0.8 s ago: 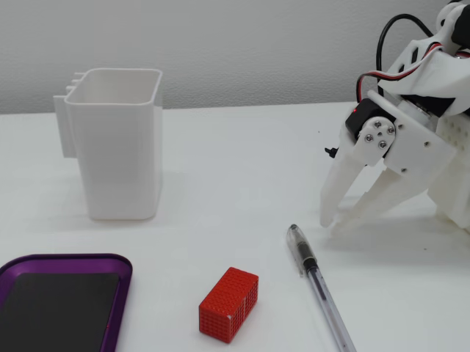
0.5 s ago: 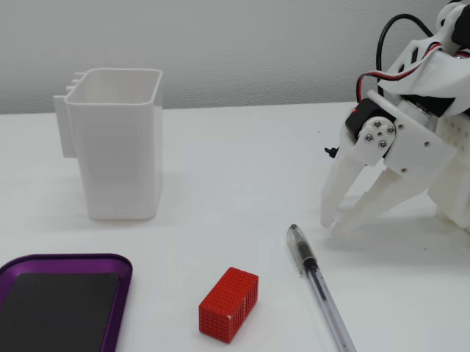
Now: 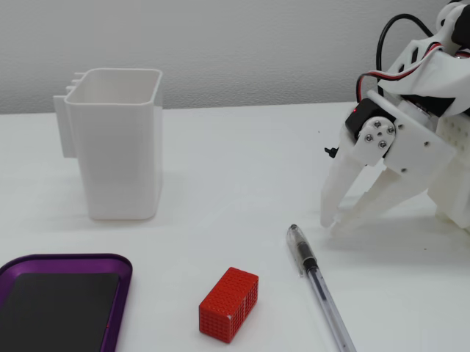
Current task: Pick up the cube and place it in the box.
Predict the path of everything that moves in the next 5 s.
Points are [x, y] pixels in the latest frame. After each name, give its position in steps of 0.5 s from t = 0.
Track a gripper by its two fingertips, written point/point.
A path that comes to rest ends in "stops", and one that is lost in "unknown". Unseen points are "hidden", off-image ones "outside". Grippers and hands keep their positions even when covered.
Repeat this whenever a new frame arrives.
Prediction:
red block: [228, 304] [228, 304] [228, 304] [228, 304] [228, 304] [228, 304] [228, 304] [228, 304] [242, 304] [179, 231] [74, 281]
white robot gripper: [325, 225]/[333, 233] [324, 225]/[331, 234] [320, 197]/[329, 207] [267, 197]/[300, 211] [207, 219]/[272, 242] [186, 249]/[270, 283] [194, 262]/[285, 293] [198, 285]/[277, 303] [213, 308]/[273, 315] [148, 238]/[206, 241] [43, 285]/[101, 294]

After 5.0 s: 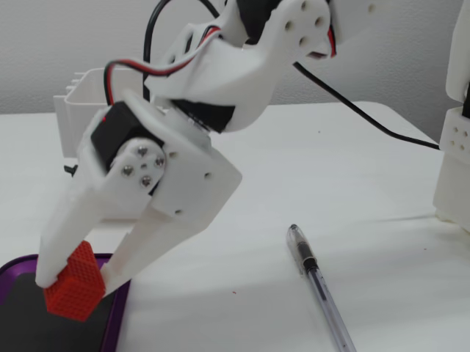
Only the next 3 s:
red block: [74, 281] [54, 301] [43, 313] [32, 325] [25, 333] stops
white robot gripper: [43, 285]/[101, 294] [24, 305]/[84, 314] [120, 219]/[172, 238] [216, 132]/[261, 163] [289, 99]/[319, 142] [326, 229]/[342, 238] [330, 231]/[340, 237]

